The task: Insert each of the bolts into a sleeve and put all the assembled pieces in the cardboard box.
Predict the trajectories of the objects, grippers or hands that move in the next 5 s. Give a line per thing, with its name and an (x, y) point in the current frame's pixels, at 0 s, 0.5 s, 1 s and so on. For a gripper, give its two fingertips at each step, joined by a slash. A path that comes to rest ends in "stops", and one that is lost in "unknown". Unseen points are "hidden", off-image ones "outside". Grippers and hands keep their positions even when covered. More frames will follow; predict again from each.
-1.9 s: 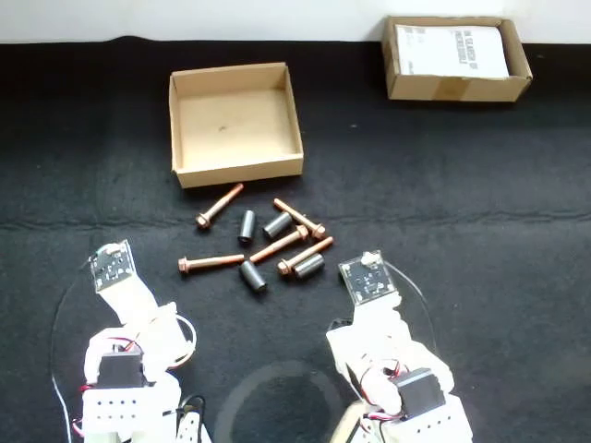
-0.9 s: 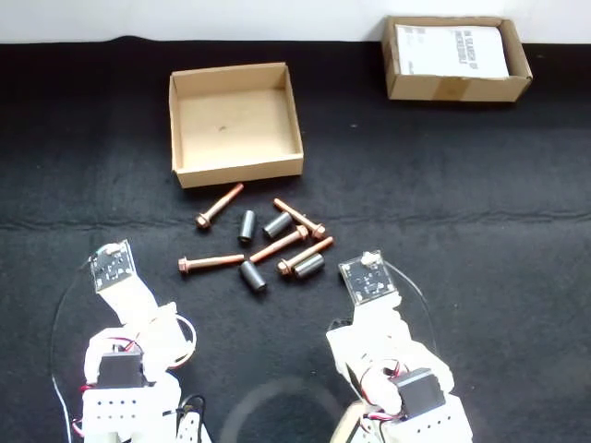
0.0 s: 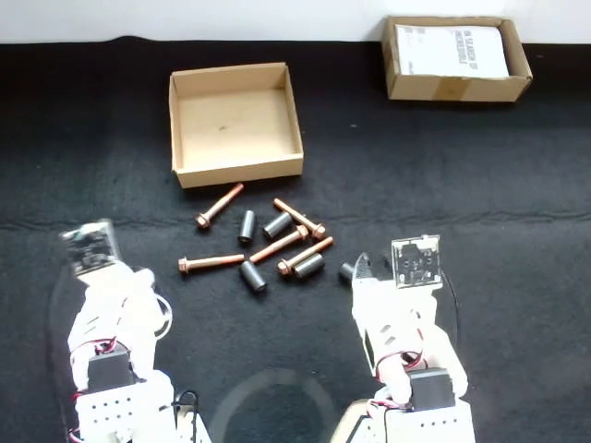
left gripper: (130, 270)/(139, 269) (129, 285)/(142, 284) (135, 284)/(155, 277) (163, 278)/(195, 263) (242, 263)/(292, 251) (298, 267)/(353, 273) (213, 233)/(275, 211) (176, 247)/(236, 213) (160, 276)/(216, 237) (143, 305)/(195, 261) (144, 303)/(195, 261)
right gripper: (364, 253)/(386, 257) (377, 258)/(407, 262) (400, 260)/(434, 261) (419, 256)/(455, 257) (454, 261)/(488, 269) (486, 289)/(517, 304) (413, 265)/(447, 266) (376, 267)/(410, 260) (354, 279)/(388, 267) (332, 291)/(365, 273) (339, 291)/(364, 275)

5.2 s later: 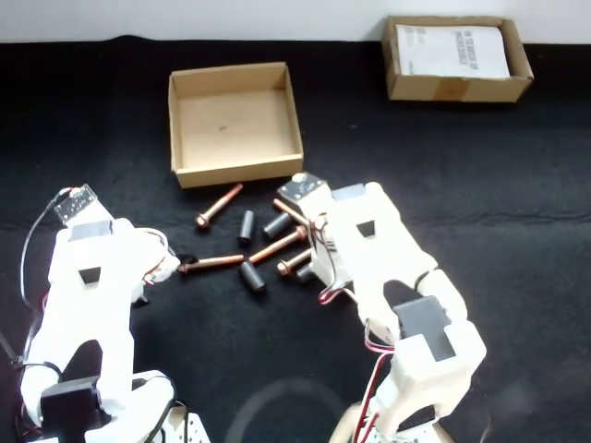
black sleeve: hidden (347, 283) (367, 234) hidden hidden hidden (406, 285) stops
left gripper: (145, 303)/(196, 260) (150, 305)/(200, 264) (167, 303)/(218, 265) (206, 289)/(264, 264) (255, 275)/(316, 251) (258, 282)/(312, 252) (261, 288)/(308, 252) (265, 288)/(306, 256) (281, 295)/(319, 270) (269, 283)/(301, 255) (271, 266)/(300, 241)
right gripper: (342, 292)/(364, 276) (344, 290)/(360, 280) (372, 230)/(390, 224) (410, 210)/(430, 207) (410, 274)/(430, 270) (403, 283)/(422, 278) (397, 290)/(416, 284) stops

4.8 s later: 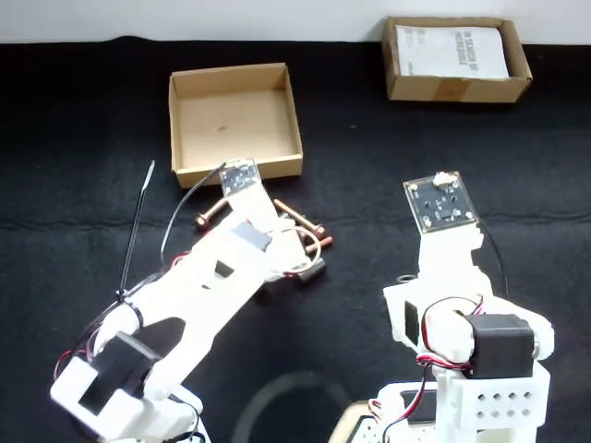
copper bolt: (304, 251) (304, 246) (304, 246) (304, 246) (304, 244) (308, 213) (308, 213) (308, 215) (308, 217) (308, 218) (305, 222)
copper bolt: (300, 219) (303, 214) (303, 213) hidden hidden (308, 199) (308, 199) (308, 200) (307, 201) stops
black sleeve: (278, 224) hidden hidden hidden hidden hidden (255, 203) (255, 203) (255, 203) (255, 203) hidden
left gripper: (269, 278)/(299, 251) (273, 247)/(300, 225) (280, 246)/(305, 223) (284, 267)/(307, 240) (284, 261)/(300, 239) (282, 230)/(297, 209) (288, 226)/(306, 204) (288, 226)/(311, 204) (283, 227)/(312, 205) (282, 227)/(312, 203) (280, 223)/(310, 196)

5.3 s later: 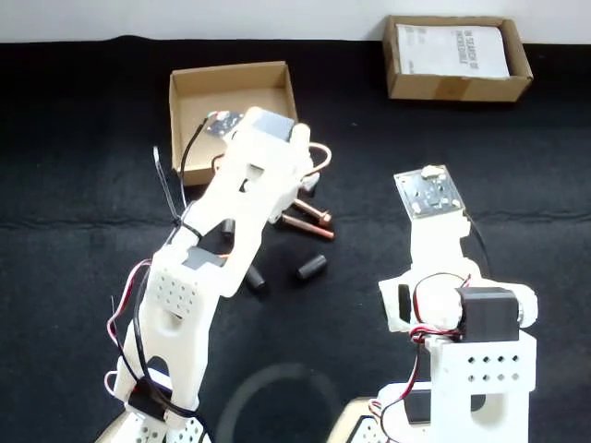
black sleeve: hidden hidden hidden hidden (387, 269) (366, 258) (336, 236) (324, 222) (323, 218) stops
copper bolt: (304, 225) (304, 225) (304, 225) (298, 240) (290, 241) (277, 234) (274, 202) (246, 167) (196, 137) (153, 203) (181, 200)
black sleeve: (312, 267) (312, 267) (312, 267) (305, 276) (301, 281) (295, 284) stops
left gripper: (279, 221)/(309, 192) (276, 240)/(304, 214) (276, 237)/(297, 215) (284, 234)/(294, 224) (280, 232)/(291, 226) (271, 221)/(283, 219) (269, 187)/(282, 186) (234, 149)/(254, 149) (174, 118)/(204, 118) (126, 184)/(162, 185) (155, 187)/(187, 187)
right gripper: (394, 295)/(414, 290) (394, 295)/(414, 290) (394, 295)/(414, 290) (393, 293)/(413, 287) (378, 273)/(397, 268) (356, 263)/(376, 256) (324, 237)/(346, 232) (310, 221)/(333, 218) stops

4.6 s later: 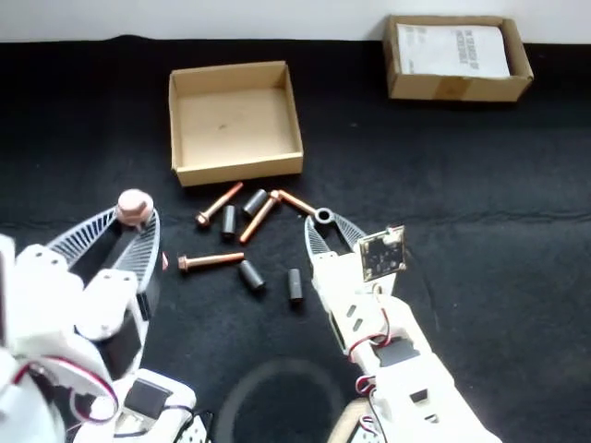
copper bolt: (146, 229) (189, 193) (285, 217) (293, 188) (307, 185) (308, 186) (310, 195) (312, 204) (316, 209) (323, 217) (327, 227)
left gripper: (118, 210)/(154, 211) (164, 181)/(196, 181) (268, 203)/(292, 209) (284, 182)/(307, 186) (303, 174)/(325, 180) (305, 175)/(327, 182) (306, 185)/(327, 192) (306, 195)/(326, 202) (308, 200)/(345, 215) (300, 214)/(346, 237) (242, 202)/(267, 214)

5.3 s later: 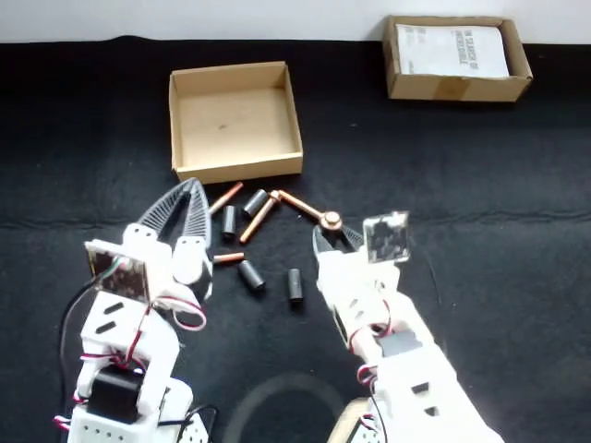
black sleeve: (331, 231) (334, 182) (323, 133) hidden hidden (264, 120) (261, 120) hidden hidden hidden (276, 120)
copper bolt: (329, 232) (333, 185) (323, 137) hidden hidden (268, 125) (266, 125) hidden hidden hidden hidden
left gripper: (190, 180)/(198, 180) (140, 208)/(147, 208) (139, 240)/(146, 240) (142, 250)/(149, 250) stops
right gripper: (317, 226)/(342, 225) (318, 174)/(345, 176) (302, 127)/(331, 128) (285, 121)/(308, 118) (269, 117)/(289, 112) (260, 122)/(278, 115) (253, 126)/(273, 116) (244, 124)/(270, 112) (247, 137)/(276, 125) (264, 162)/(294, 150) (280, 182)/(309, 170)

